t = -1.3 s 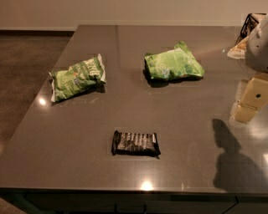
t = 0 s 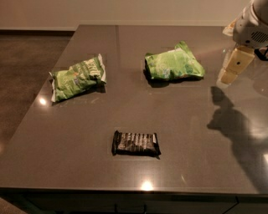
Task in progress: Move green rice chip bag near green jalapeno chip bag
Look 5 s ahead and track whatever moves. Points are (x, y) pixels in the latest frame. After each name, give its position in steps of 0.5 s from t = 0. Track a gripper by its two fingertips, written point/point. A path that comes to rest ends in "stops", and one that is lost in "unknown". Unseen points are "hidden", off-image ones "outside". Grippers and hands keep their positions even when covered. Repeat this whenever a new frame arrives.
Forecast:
light green rice chip bag: (173, 64) (173, 64) (173, 64) (173, 64) (173, 64) (173, 64) (170, 64) (165, 63) (155, 63) (144, 66) (136, 68)
robot gripper: (222, 85)/(224, 32) (218, 77)/(221, 29) (214, 73)/(217, 29) (204, 73)/(205, 32) (195, 75)/(194, 36) (187, 75)/(186, 41) (181, 72)/(179, 46) (174, 68)/(174, 50) (166, 63)/(165, 50) (154, 60)/(152, 50) (145, 60)/(143, 51)

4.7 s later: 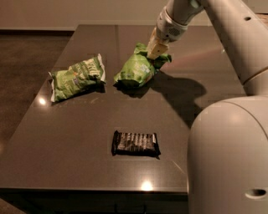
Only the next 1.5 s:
light green rice chip bag: (140, 67) (134, 69) (127, 72) (123, 73)
robot gripper: (150, 59)/(148, 50) (142, 60)/(140, 51) (134, 61)/(132, 53) (129, 62)/(127, 53)

